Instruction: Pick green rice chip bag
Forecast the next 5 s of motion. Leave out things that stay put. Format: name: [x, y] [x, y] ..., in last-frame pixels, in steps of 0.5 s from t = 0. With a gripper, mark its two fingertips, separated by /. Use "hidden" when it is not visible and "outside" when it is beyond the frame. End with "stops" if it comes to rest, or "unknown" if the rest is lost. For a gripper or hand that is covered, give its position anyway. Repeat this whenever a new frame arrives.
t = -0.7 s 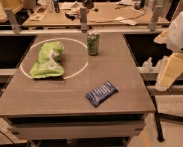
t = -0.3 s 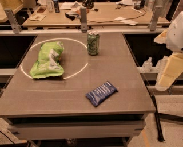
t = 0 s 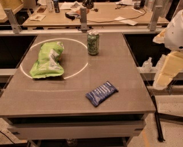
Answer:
robot gripper: [158, 86]/[154, 40] [143, 83]/[149, 44] [128, 78]/[144, 45] [117, 74]/[141, 45] [114, 74]/[142, 46] [108, 74]/[138, 49] [94, 75]/[123, 53] [79, 77]/[108, 58] [67, 75]/[96, 58] [57, 71]/[87, 56] [48, 69]/[80, 57]

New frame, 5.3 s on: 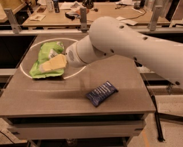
green rice chip bag: [48, 61] [48, 61] [48, 61] [48, 61] [48, 61] [48, 61] [47, 62] [46, 62] [45, 62] [45, 63] [45, 60]
robot gripper: [41, 68]/[74, 58] [34, 64]/[69, 55] [31, 62]/[66, 55] [31, 60]/[66, 55] [29, 59]/[65, 58] [28, 60]/[62, 58] [30, 62]/[59, 59] [31, 62]/[56, 58] [33, 62]/[54, 58] [33, 63]/[54, 59] [34, 58]/[54, 55]

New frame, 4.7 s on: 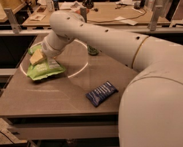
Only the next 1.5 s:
green rice chip bag: [45, 63] [45, 58] [45, 53] [45, 50]
robot gripper: [33, 63]/[54, 59] [35, 56]/[54, 53] [36, 49]/[54, 46] [37, 44]/[54, 42]

